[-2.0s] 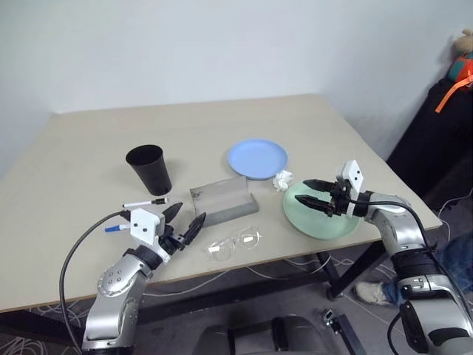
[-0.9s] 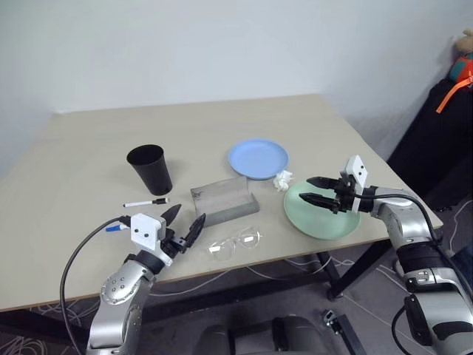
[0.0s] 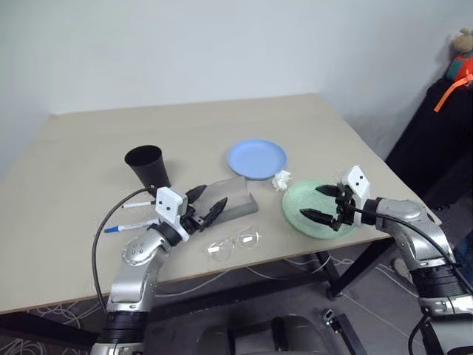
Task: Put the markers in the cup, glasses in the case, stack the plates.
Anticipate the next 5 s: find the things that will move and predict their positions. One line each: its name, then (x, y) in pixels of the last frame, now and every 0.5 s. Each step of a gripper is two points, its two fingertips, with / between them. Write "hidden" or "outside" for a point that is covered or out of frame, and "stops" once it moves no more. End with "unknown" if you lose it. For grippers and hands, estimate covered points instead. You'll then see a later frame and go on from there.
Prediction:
green plate: (321, 209) (321, 209) (321, 209) (321, 209) (325, 203) (332, 186) (289, 140) (286, 153) (291, 165) (288, 166) (283, 157)
left gripper: (207, 185)/(228, 197) (215, 188)/(235, 202) (231, 194)/(248, 210) (239, 199)/(256, 216) (240, 209)/(256, 226) (241, 209)/(256, 226) (239, 206)/(256, 223) (236, 206)/(252, 223) stops
right gripper: (315, 189)/(299, 211) (304, 216)/(290, 238) (302, 214)/(285, 234) (302, 214)/(287, 230) (307, 211)/(302, 220) (313, 196)/(309, 203) (279, 156)/(276, 162) (279, 156)/(272, 169) (285, 151)/(274, 172) (289, 160)/(279, 183) (285, 162)/(278, 177)

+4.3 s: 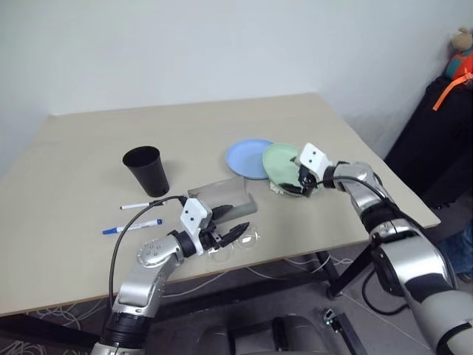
green plate: (290, 169) (285, 161) (280, 152) (268, 143) (260, 152) (256, 157) stops
left gripper: (234, 206)/(250, 223) (234, 205)/(250, 222) (234, 205)/(250, 222) (234, 203)/(251, 220) (234, 203)/(250, 220) (234, 203)/(250, 220) (233, 202)/(249, 219) (229, 199)/(246, 215) (227, 196)/(244, 213) stops
right gripper: (290, 160)/(279, 185) (287, 161)/(278, 179) (283, 163)/(278, 174) (273, 164)/(270, 169) (266, 157)/(266, 166) (266, 152)/(264, 166) (280, 159)/(267, 177) (285, 163)/(269, 183) (282, 159)/(268, 172) (273, 147)/(266, 153) (277, 166)/(270, 171)

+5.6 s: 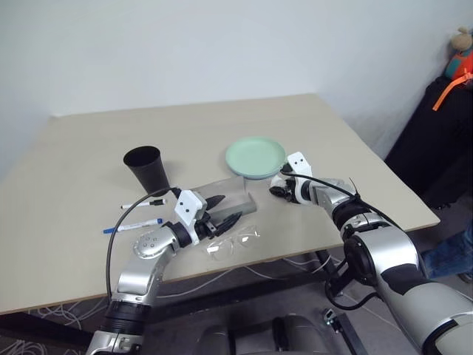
crumpled white tissue: (279, 182) (272, 174) (269, 158) (269, 152) (262, 168) stops
clear-framed glasses: (234, 243) (234, 243) (234, 243) (234, 243) (234, 243) (234, 243) (234, 243) (234, 243) (234, 245) (235, 244) (226, 210)
left gripper: (225, 196)/(242, 212) (225, 197)/(242, 213) (225, 197)/(242, 214) (224, 198)/(242, 214) (223, 200)/(239, 216) (224, 208)/(233, 230) (226, 224)/(228, 246) (231, 233)/(232, 248) (236, 240)/(236, 246) (235, 239)/(236, 244) (226, 206)/(228, 210)
right gripper: (281, 171)/(269, 190) (275, 169)/(267, 180) (274, 156)/(266, 163) (271, 143)/(258, 159) (276, 141)/(256, 155) (273, 180)/(266, 199) (269, 196)/(265, 217) stops

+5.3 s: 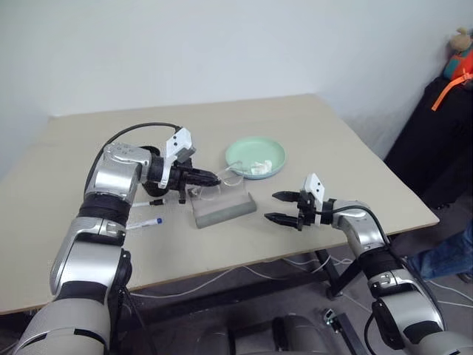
clear-framed glasses: (220, 183) (222, 194) (224, 205) (225, 208) (225, 211) (225, 211) (226, 210) (229, 209) (230, 210) (232, 212) (234, 213)
gray glasses case: (222, 202) (222, 202) (222, 203) (223, 204) (224, 205) (224, 205) (225, 205) (228, 205) (229, 205) (230, 206) (232, 208)
left gripper: (219, 178)/(221, 183) (224, 193)/(225, 197) (225, 205)/(226, 211) (226, 194)/(228, 203) (227, 183)/(230, 195) (214, 170)/(216, 174) (206, 181)/(207, 185) (210, 179)/(212, 182) (208, 172)/(210, 175) (207, 180)/(208, 183) (215, 187)/(217, 190)
right gripper: (272, 195)/(264, 215) (271, 198)/(263, 219) (272, 201)/(263, 220) (271, 202)/(262, 221) (269, 203)/(261, 222) (269, 203)/(261, 222) (268, 203)/(260, 222) (267, 204)/(259, 223) (265, 204)/(257, 223) stops

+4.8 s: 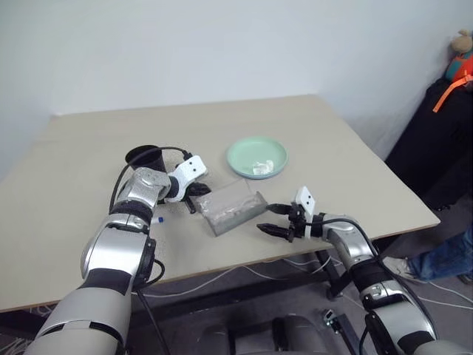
blue-capped marker: (134, 226) (134, 226) (134, 226) (134, 226) (134, 226) (134, 226) (134, 226) (134, 226) (140, 224) (162, 208) (154, 153)
left gripper: (209, 189)/(211, 192) (225, 185)/(227, 187) (215, 172)/(217, 175) (229, 197)/(231, 200) (236, 215)/(237, 220) (216, 203)/(217, 207) (154, 209)/(154, 223) (146, 215)/(146, 233) (146, 220)/(147, 232) (166, 203)/(169, 208) (154, 148)/(159, 151)
right gripper: (265, 207)/(256, 226) (265, 207)/(255, 226) (264, 207)/(255, 226) (265, 207)/(256, 226) (268, 204)/(258, 222) (272, 202)/(262, 220) (273, 198)/(263, 216) (273, 199)/(263, 217) (273, 200)/(263, 218) (273, 204)/(264, 221) (272, 205)/(263, 223)

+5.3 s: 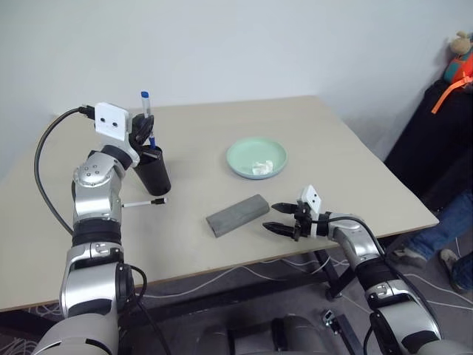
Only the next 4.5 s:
blue-capped marker: (149, 121) hidden (154, 172) stops
black-capped marker: (144, 203) (144, 203) (144, 203) (144, 203) (144, 203) (144, 203) (144, 203) (144, 211) (138, 215) (136, 225)
left gripper: (146, 115)/(153, 116) (132, 125)/(159, 130) (144, 127)/(172, 146) (139, 176)/(148, 204) (131, 192)/(139, 218) (141, 195)/(153, 218) (146, 195)/(161, 216) (162, 211)/(167, 221) (151, 213)/(161, 229) (147, 218)/(153, 228)
right gripper: (271, 206)/(262, 225) (272, 206)/(263, 224) (271, 205)/(263, 223) (269, 204)/(261, 222) (271, 204)/(263, 222) (273, 205)/(264, 224) (277, 209)/(268, 227) (282, 211)/(272, 229) (280, 211)/(271, 229) (279, 209)/(269, 226)

